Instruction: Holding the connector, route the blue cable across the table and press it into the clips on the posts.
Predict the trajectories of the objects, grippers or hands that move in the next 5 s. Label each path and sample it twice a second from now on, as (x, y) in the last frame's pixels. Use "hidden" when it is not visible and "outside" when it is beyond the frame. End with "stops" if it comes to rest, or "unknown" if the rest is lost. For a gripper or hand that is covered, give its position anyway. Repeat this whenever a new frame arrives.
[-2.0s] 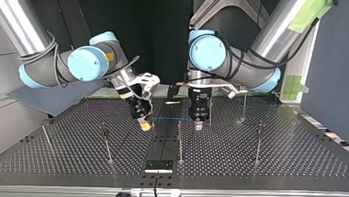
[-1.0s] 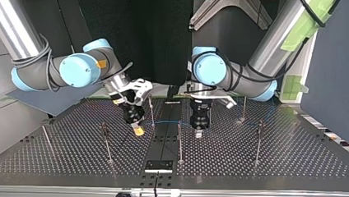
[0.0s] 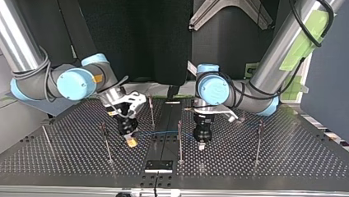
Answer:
robot's left gripper: (201, 148) (200, 145) (201, 134) (191, 120) (174, 111) (163, 112) (158, 123) (156, 138) stops
robot's right gripper: (136, 138) (132, 140) (131, 140) (130, 139) (128, 139) stops

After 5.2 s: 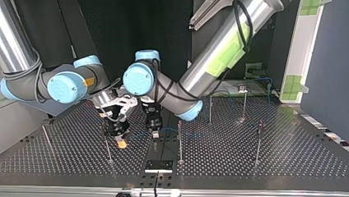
blue cable with connector: (210, 117) (211, 114) (211, 112) (209, 109) (207, 107) (206, 106) stops
robot's left gripper: (155, 136) (159, 126) (161, 125) (162, 117) (164, 105) (170, 89) (174, 81) (167, 90) (165, 94) (163, 98) (165, 105)
robot's right gripper: (127, 140) (130, 135) (131, 124) (130, 113) (128, 103) (129, 97) (130, 94) (133, 91) (130, 95) (128, 97) (128, 100)

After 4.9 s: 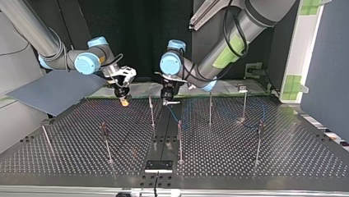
robot's left gripper: (164, 104) (163, 103) (165, 114) (163, 114) (164, 107) (164, 99) (153, 88) (133, 79) (133, 81) (132, 87) (131, 95)
robot's right gripper: (128, 100) (125, 103) (122, 107) (118, 110) (117, 109) stops

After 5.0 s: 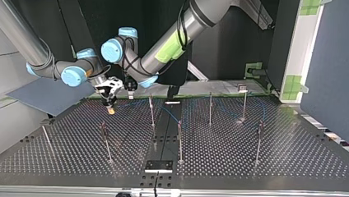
blue cable with connector: (197, 108) (197, 108) (197, 108) (196, 108) (195, 108) (194, 108) (189, 109) (185, 110) (181, 110) (178, 111) (177, 112)
robot's left gripper: (131, 95) (132, 99) (129, 109) (139, 107) (138, 106) (137, 104) (132, 106) (128, 108) (118, 118) (125, 122) (116, 119)
robot's right gripper: (115, 109) (114, 109) (115, 108) (112, 109) (113, 109) (110, 111) (107, 113) (98, 117) (87, 123) (83, 131) (78, 132)

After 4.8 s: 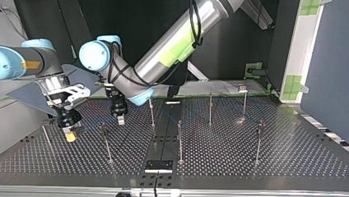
robot's left gripper: (121, 123) (112, 109) (119, 119) (121, 130) (124, 136) stops

